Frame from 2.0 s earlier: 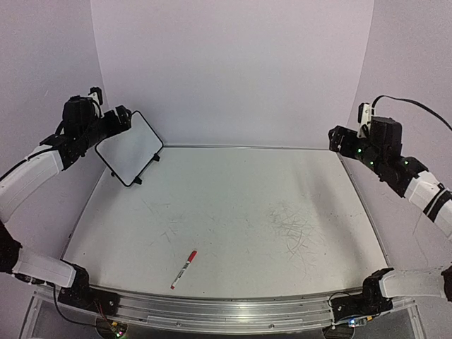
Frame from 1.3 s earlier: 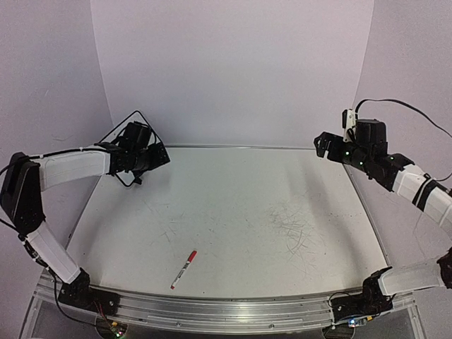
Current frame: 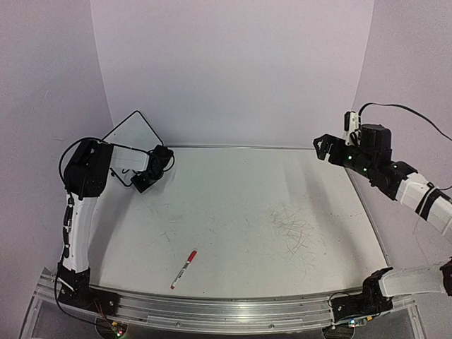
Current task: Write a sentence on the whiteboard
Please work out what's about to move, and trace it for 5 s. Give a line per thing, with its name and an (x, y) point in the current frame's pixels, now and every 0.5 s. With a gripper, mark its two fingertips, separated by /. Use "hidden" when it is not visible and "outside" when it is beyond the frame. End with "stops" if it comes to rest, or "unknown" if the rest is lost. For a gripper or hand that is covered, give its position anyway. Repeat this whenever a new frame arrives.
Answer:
black-framed whiteboard: (131, 148) (130, 148) (135, 146) (163, 146) (204, 163) (242, 180) (248, 187) (252, 191) stops
robot's left gripper: (136, 186)/(146, 178) (133, 184)/(141, 179) (135, 182)/(137, 181) (152, 187)/(155, 186) (196, 202)/(199, 203) (212, 217)/(215, 217) (218, 231)/(231, 231) (195, 227)/(223, 232) (181, 199)/(208, 202) (181, 196)/(209, 199) (175, 197)/(202, 200)
robot's right gripper: (315, 142)/(338, 148) (313, 142)/(335, 149) (311, 146)/(333, 153) (305, 152)/(327, 158) (285, 171)/(306, 176) (288, 169)/(307, 175) (283, 168)/(303, 173) (264, 203)/(284, 202) (260, 232)/(276, 230) (266, 224)/(279, 224) (275, 218)/(287, 218)

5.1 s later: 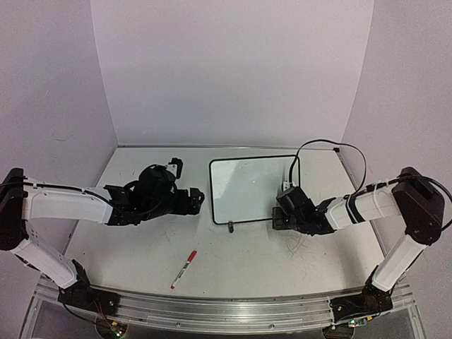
white marker: (182, 272) (182, 272) (182, 272) (182, 272) (182, 272) (182, 272) (181, 271) (184, 258) (203, 211) (232, 158) (238, 153)
red marker cap: (192, 256) (192, 256) (192, 256) (192, 256) (192, 256) (192, 256) hidden hidden hidden (229, 136) (233, 132)
robot's left gripper: (177, 196)/(203, 197) (182, 194)/(207, 195) (179, 199)/(204, 199) (176, 206)/(201, 207) (177, 223)/(198, 225) (183, 254)/(196, 259) (188, 254)/(196, 257) (191, 249)/(194, 250) (209, 175)/(211, 175) (228, 129)/(230, 128) (233, 127)/(234, 126)
robot's right gripper: (273, 216)/(288, 215) (309, 184)/(327, 187) (309, 185)/(325, 185) (294, 180)/(310, 177) (305, 169)/(325, 170) (306, 163)/(328, 165) (306, 165)/(328, 169) (289, 167)/(310, 166) (255, 173)/(273, 169) (249, 147)/(255, 148) (246, 149)/(249, 151)

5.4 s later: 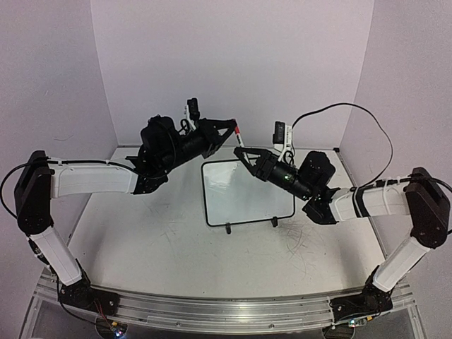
white marker: (242, 148) (241, 153) (240, 170) (238, 188) (237, 191) (238, 191) (239, 180) (241, 156) (242, 149) stops
red marker cap: (236, 128) (231, 134) (225, 157) (219, 179) (218, 183) (218, 184) (219, 174) (218, 154) (219, 148) stops
robot's left gripper: (234, 126)/(234, 124) (217, 149)/(226, 136) (216, 165)/(223, 156) (219, 182)/(224, 179) (221, 187)/(224, 185) (222, 188)/(223, 188) (221, 175)/(222, 174) (221, 149)/(221, 149) (226, 150)/(226, 149) stops
robot's right gripper: (236, 150)/(238, 151) (239, 157)/(240, 157) (240, 186)/(241, 185) (238, 194)/(239, 193) (238, 196)/(238, 195) (238, 199)/(238, 197) (244, 189)/(255, 180) (259, 155)/(267, 155) (245, 143)/(244, 146) (240, 149)/(239, 150) (238, 151)/(238, 152)

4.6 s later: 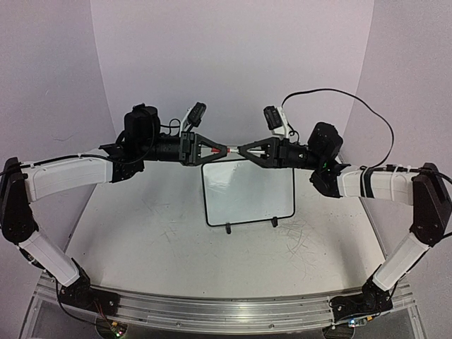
white marker: (242, 151) (244, 152) (256, 155) (291, 151) (284, 155) (272, 163) (271, 165) (277, 162) (261, 163) (239, 163) (225, 164)
red marker cap: (220, 150) (219, 151) (211, 153) (176, 149) (167, 188) (169, 217) (170, 225) (173, 224) stops
robot's left gripper: (226, 152)/(226, 152) (226, 152)/(226, 152) (224, 159)/(224, 158) (178, 146)/(179, 145) (170, 203)/(171, 202) (170, 219)/(172, 218) (166, 223)/(171, 220) (160, 200)/(175, 194) (183, 172)/(191, 169) (200, 179)/(203, 177) (203, 180)/(204, 179)
robot's right gripper: (240, 150)/(238, 151) (238, 151)/(238, 152) (242, 158)/(242, 158) (294, 150)/(294, 150) (280, 149)/(281, 149) (270, 165)/(271, 165) (269, 166)/(270, 165) (278, 163)/(279, 163) (255, 170)/(257, 170) (238, 164)/(240, 163) (224, 164)/(226, 163)

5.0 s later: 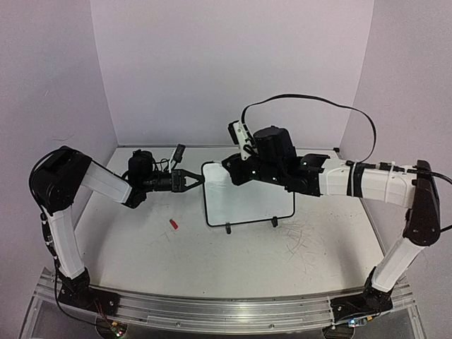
white marker: (225, 164) (224, 167) (222, 172) (222, 172) (222, 173) (219, 176) (218, 175) (217, 175) (217, 174) stops
robot's right gripper: (224, 163)/(226, 163) (223, 166)/(225, 165) (220, 173)/(222, 172) (221, 173)/(223, 172) (220, 174)/(222, 173) (218, 175)/(220, 174) (219, 174)/(222, 173) (217, 173)/(219, 172) (217, 172)/(219, 171) (215, 172)/(217, 171) (213, 170)/(215, 170)

